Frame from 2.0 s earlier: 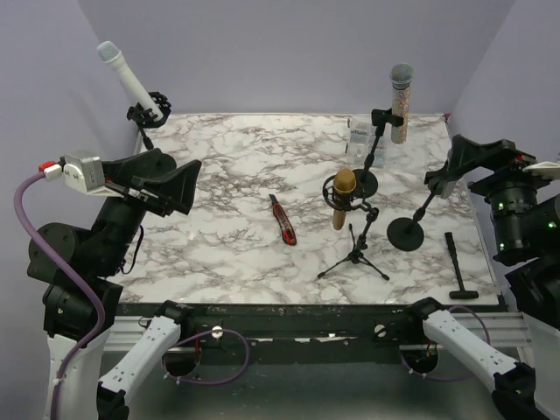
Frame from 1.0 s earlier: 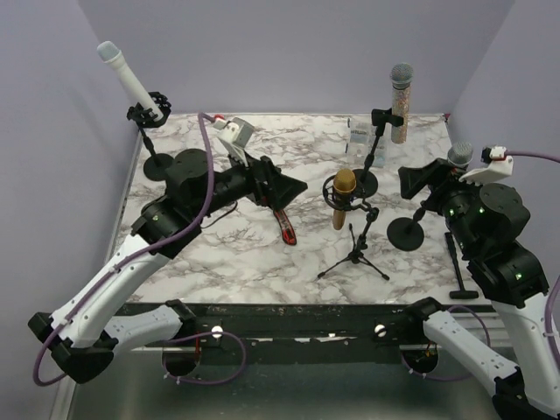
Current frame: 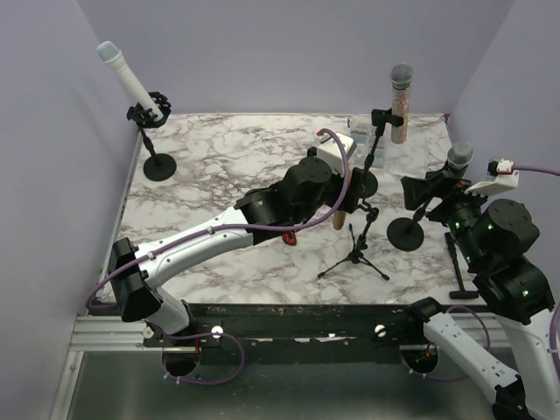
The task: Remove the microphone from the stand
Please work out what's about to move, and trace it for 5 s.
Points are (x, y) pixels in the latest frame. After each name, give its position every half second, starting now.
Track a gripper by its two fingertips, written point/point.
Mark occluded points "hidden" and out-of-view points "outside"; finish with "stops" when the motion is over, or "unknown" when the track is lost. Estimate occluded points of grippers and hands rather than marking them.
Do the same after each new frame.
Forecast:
gold microphone: (342, 198) (343, 191) (323, 154) (195, 150) (209, 212) (227, 186) (252, 159) (267, 153) (268, 146) (265, 152) (265, 153)
robot's left gripper: (336, 174)/(363, 188) (342, 173)/(358, 182) (330, 129)/(349, 140) (183, 130)/(204, 137) (203, 187)/(222, 190) (222, 160)/(238, 160) (245, 139)/(258, 136) (254, 143)/(260, 132) (247, 143)/(248, 130) (243, 158)/(243, 145) (244, 163)/(243, 144)
robot's right gripper: (405, 176)/(437, 183) (406, 176)/(438, 183) (405, 176)/(437, 183) (395, 177)/(427, 184) (392, 179)/(423, 186) (392, 180)/(423, 186) (391, 174)/(422, 181) (384, 175)/(414, 181) (383, 173)/(413, 180) (382, 172)/(413, 179) (388, 173)/(419, 180)

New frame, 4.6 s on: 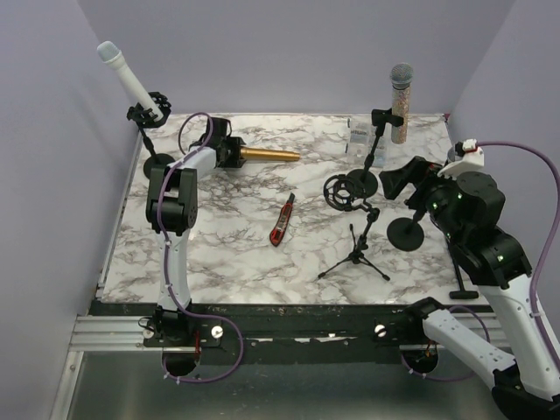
black tripod stand with shock mount: (353, 224) (353, 224) (353, 224) (353, 224) (353, 224) (353, 224) (353, 224) (353, 224) (349, 222) (339, 217) (337, 214)
robot's left gripper: (244, 159)/(243, 146) (244, 163)/(243, 143) (245, 164)/(244, 139) (246, 155)/(251, 128) (311, 195)/(322, 190) (308, 201)/(319, 205) (322, 208)/(342, 216) (314, 207)/(339, 219) (309, 202)/(333, 215) (302, 202)/(327, 215) (297, 202)/(323, 214)
robot's right gripper: (384, 172)/(414, 179) (388, 173)/(419, 180) (389, 173)/(420, 180) (386, 178)/(417, 184) (366, 198)/(394, 200) (373, 208)/(400, 214) (375, 234)/(401, 242) (353, 241)/(370, 247) (357, 244)/(361, 246) (341, 239)/(343, 240) (338, 230)/(341, 231)

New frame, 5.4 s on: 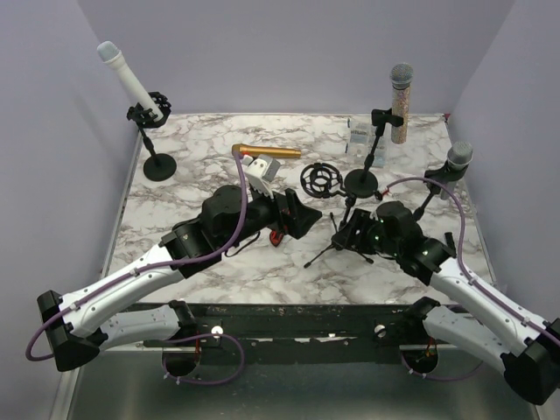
grey microphone: (454, 167) (454, 166) (454, 168) (453, 165) (448, 167) (434, 166) (428, 165) (429, 166) stops
black round-base microphone stand: (418, 213) (418, 212) (418, 213) (418, 211) (410, 213) (394, 216) (388, 217) stops
robot's left gripper: (295, 201)/(321, 213) (295, 201)/(322, 214) (299, 204)/(326, 217) (301, 204)/(327, 217) (290, 198)/(319, 209) (289, 197)/(318, 208) (316, 171)/(346, 187) (385, 151)/(417, 171) (397, 162)/(428, 185) (403, 167)/(428, 187) (412, 173)/(426, 185)
robot's right gripper: (334, 237)/(348, 240) (341, 232)/(351, 238) (339, 234)/(342, 237) (341, 231)/(343, 232) (339, 229)/(342, 230) (332, 226)/(336, 227) stops

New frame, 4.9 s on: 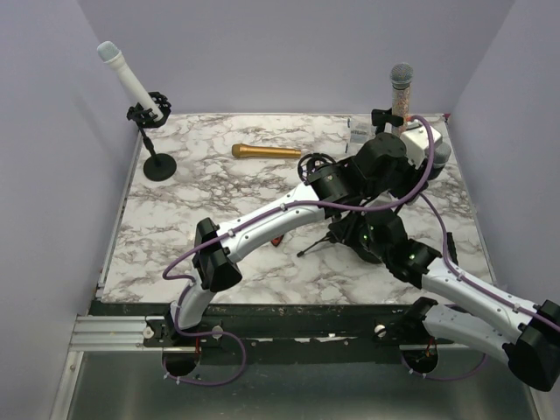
grey microphone: (429, 169) (426, 171) (426, 171) (422, 169) (420, 168) (417, 167) (423, 164) (429, 160) (432, 156) stops
black round-base microphone stand: (389, 218) (389, 218) (389, 218) (388, 216) (387, 215) (385, 215) (391, 209) (398, 204) (401, 200) stops
robot's left gripper: (412, 173)/(425, 184) (410, 175)/(423, 187) (410, 176)/(424, 188) (404, 177)/(418, 189) (403, 177)/(416, 189) (402, 175)/(416, 187) (393, 172)/(418, 194) (342, 160)/(370, 186) (294, 198)/(320, 221) (288, 202)/(314, 224) (289, 194)/(314, 204)
robot's right gripper: (334, 225)/(338, 226) (334, 238)/(356, 241) (339, 252)/(365, 262) (372, 238)/(393, 255) (383, 217)/(404, 229) (381, 206)/(395, 210) (392, 202)/(397, 203) (407, 188)/(411, 189) (407, 184)/(423, 192) (365, 216)/(386, 224) (335, 230)/(345, 235)

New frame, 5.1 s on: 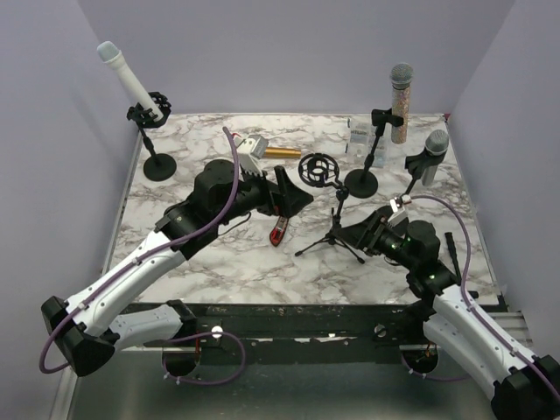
robot's left gripper: (288, 191)/(313, 198) (306, 203)/(324, 206) (308, 208)/(328, 215) (300, 206)/(321, 215) (295, 206)/(317, 215) (292, 206)/(315, 216) (291, 206)/(315, 216) (295, 209)/(319, 219) (297, 211)/(321, 221) stops
robot's right gripper: (335, 231)/(344, 236) (330, 230)/(332, 234) (332, 226)/(335, 229) (334, 224)/(336, 225) (334, 220)/(337, 221) (341, 218)/(346, 219) (346, 214)/(362, 215) (351, 181)/(367, 186) (355, 214)/(375, 219) (343, 212)/(351, 218) (338, 217)/(341, 220)

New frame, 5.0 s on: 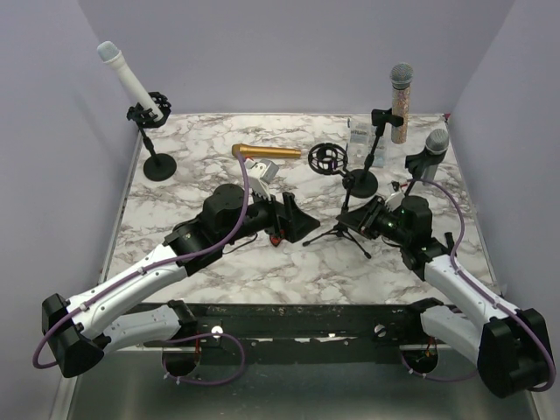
grey microphone: (433, 154) (432, 156) (421, 157) (419, 161) (422, 166) (422, 166) (422, 166) (423, 166) (423, 167) (426, 169) (429, 157)
black round-base microphone stand: (403, 199) (400, 201) (387, 205) (384, 206) (384, 209) (384, 209) (384, 209) (386, 210) (389, 211) (391, 212) (394, 192)
robot's left gripper: (297, 213)/(320, 223) (298, 213)/(320, 223) (298, 213)/(321, 223) (299, 211)/(321, 222) (361, 139)/(387, 160) (390, 151)/(413, 172) (397, 159)/(416, 177) (401, 160)/(413, 170) (398, 161)/(409, 170) (401, 163)/(412, 173) (408, 151)/(420, 163)
robot's right gripper: (338, 217)/(341, 219) (340, 217)/(343, 218) (336, 216)/(341, 217) (336, 215)/(341, 216) (337, 214)/(342, 215) (337, 215)/(342, 215) (338, 215)/(342, 215) (339, 217)/(350, 218) (349, 223)/(371, 226) (397, 199)/(416, 209) (414, 192)/(434, 202)

